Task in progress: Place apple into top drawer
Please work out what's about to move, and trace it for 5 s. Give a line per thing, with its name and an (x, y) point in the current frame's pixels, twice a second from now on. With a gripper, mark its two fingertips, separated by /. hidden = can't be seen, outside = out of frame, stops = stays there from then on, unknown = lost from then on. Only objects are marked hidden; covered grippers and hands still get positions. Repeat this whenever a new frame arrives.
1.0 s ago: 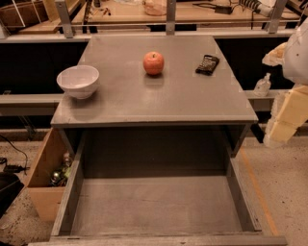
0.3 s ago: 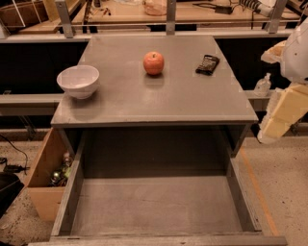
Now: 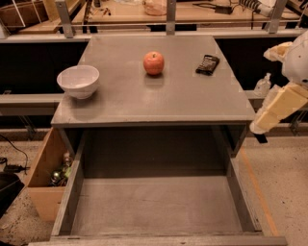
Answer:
robot gripper: (255, 129)/(265, 55) (233, 107)/(256, 45) (215, 81)/(252, 29) (213, 69)/(258, 25) (207, 67)/(252, 24) (189, 63)/(227, 29) (175, 63)/(208, 34) (163, 66)/(191, 39) (151, 68)/(175, 43) (145, 69)/(167, 47) (144, 68)/(154, 54)

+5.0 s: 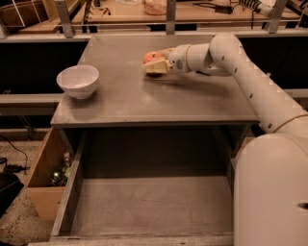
red apple: (154, 63) (152, 63) (151, 63) (152, 61) (155, 56) (160, 74) (164, 104) (176, 142) (176, 167) (168, 163) (164, 162)
robot gripper: (144, 68)/(154, 54) (143, 67)/(152, 54) (142, 67)/(152, 54) (143, 66)/(153, 52) (145, 63)/(158, 46) (148, 83)/(163, 62) (153, 117)/(167, 90) (164, 154)/(178, 128) (165, 177)/(178, 155) (158, 171)/(171, 152) (154, 169)/(167, 150)

